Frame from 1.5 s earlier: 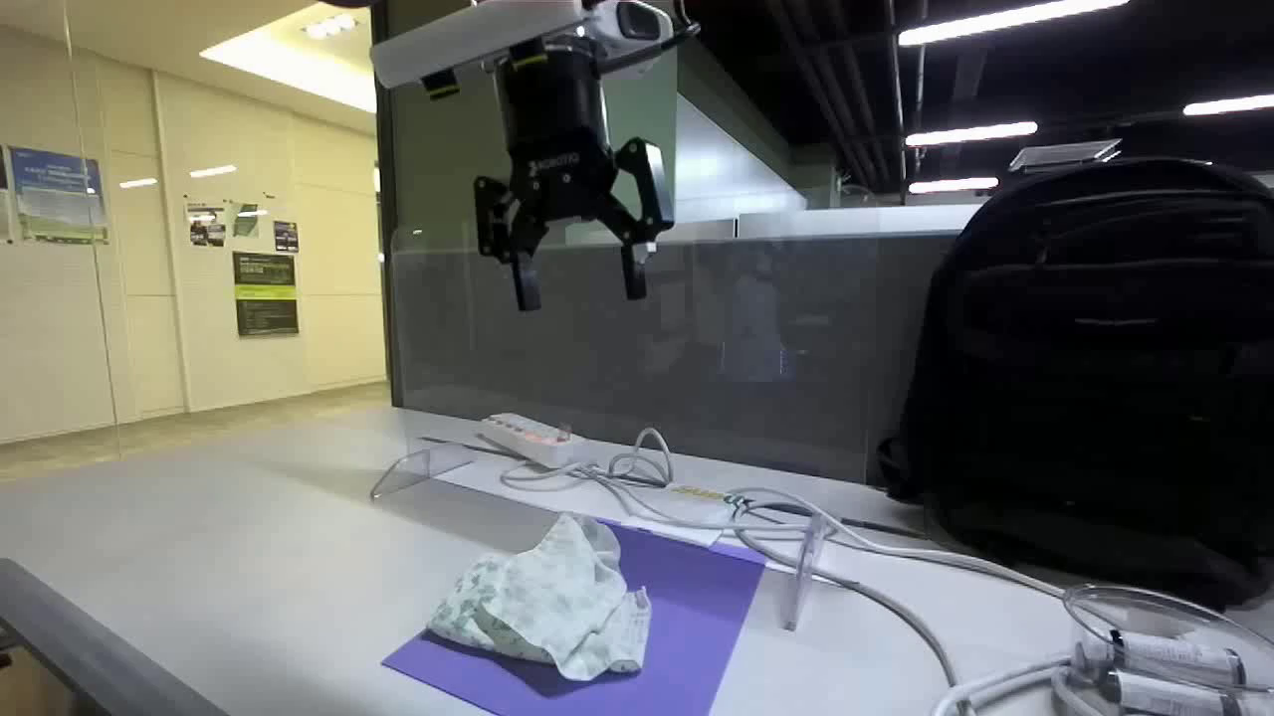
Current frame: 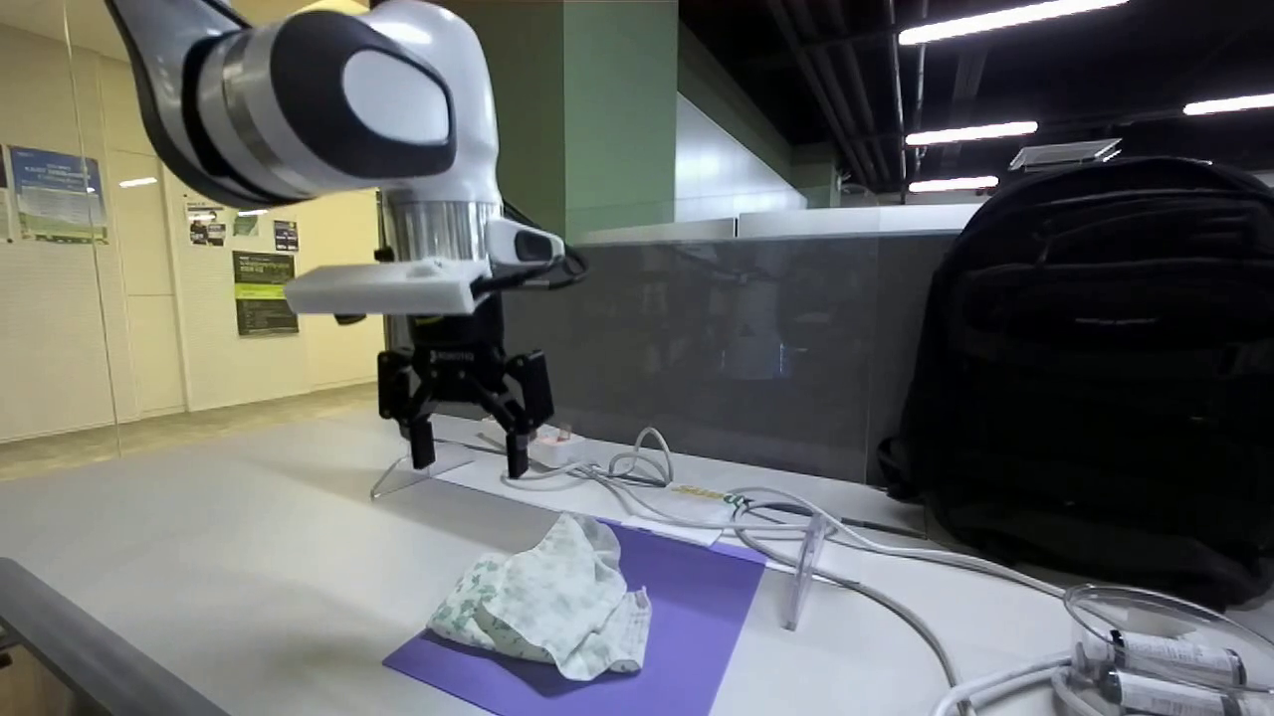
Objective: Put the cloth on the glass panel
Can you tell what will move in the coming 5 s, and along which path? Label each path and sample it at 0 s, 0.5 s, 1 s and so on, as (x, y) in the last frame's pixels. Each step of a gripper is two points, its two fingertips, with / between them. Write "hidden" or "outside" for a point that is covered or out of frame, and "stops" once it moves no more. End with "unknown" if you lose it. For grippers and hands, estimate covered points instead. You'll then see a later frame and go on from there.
white cloth with green pattern: (545, 603) (545, 603) (545, 601) (539, 581) (518, 514) (503, 462) (489, 371) (491, 268) (514, 216) (521, 228) (526, 237)
gripper: (517, 469)/(430, 464) (524, 584)/(438, 572) (532, 614)/(489, 606) (490, 584)/(487, 583) (487, 427)/(485, 426) (488, 351)/(486, 351) (482, 293)/(479, 293) (511, 167)/(510, 168) (553, 147)/(551, 148) (565, 170)/(563, 171) (571, 170)/(569, 170)

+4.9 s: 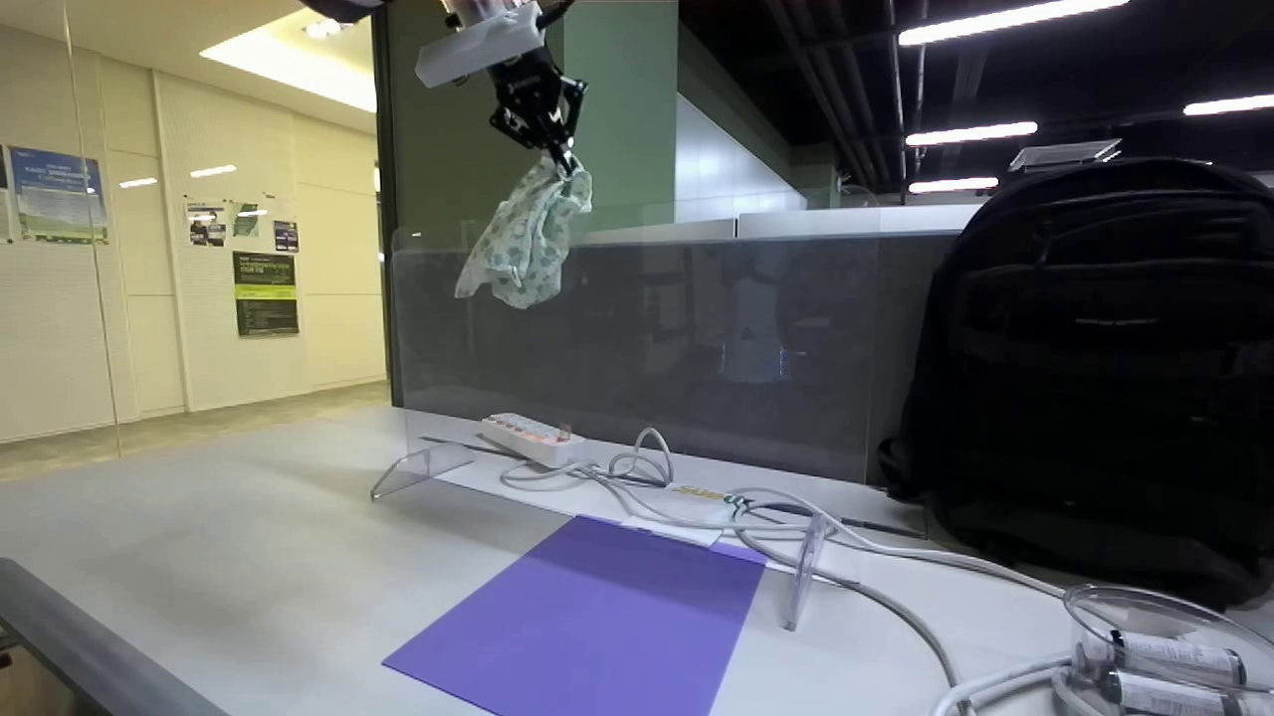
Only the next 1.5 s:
gripper: (569, 170)/(567, 171) (565, 171)/(563, 172) (570, 178)/(545, 184) (573, 171)/(528, 183)

